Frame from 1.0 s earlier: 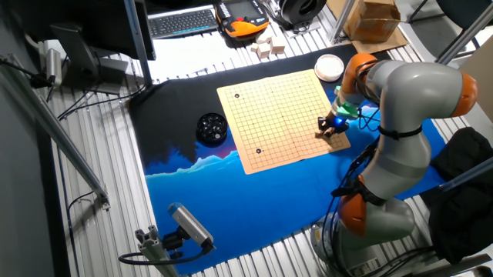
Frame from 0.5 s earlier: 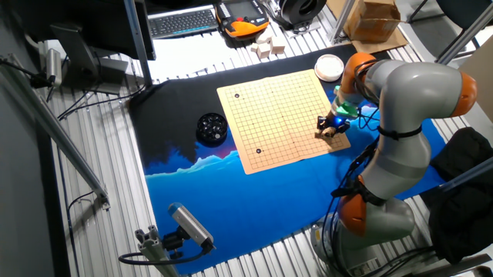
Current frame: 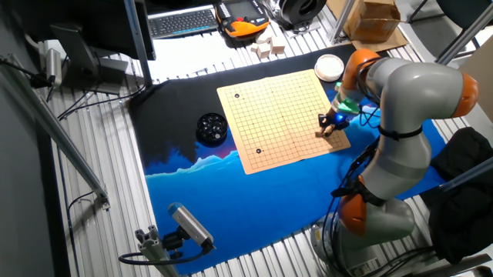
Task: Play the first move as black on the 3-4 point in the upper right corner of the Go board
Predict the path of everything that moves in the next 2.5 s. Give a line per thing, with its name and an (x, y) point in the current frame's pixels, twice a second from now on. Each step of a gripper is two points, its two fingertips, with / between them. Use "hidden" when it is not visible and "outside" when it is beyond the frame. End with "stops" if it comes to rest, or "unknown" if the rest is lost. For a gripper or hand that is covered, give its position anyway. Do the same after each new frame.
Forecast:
gripper: (320, 131)/(326, 132) (325, 126)/(325, 126) (328, 120)/(328, 120) (330, 117)/(330, 117) (330, 117)/(330, 117) (326, 119)/(326, 119)

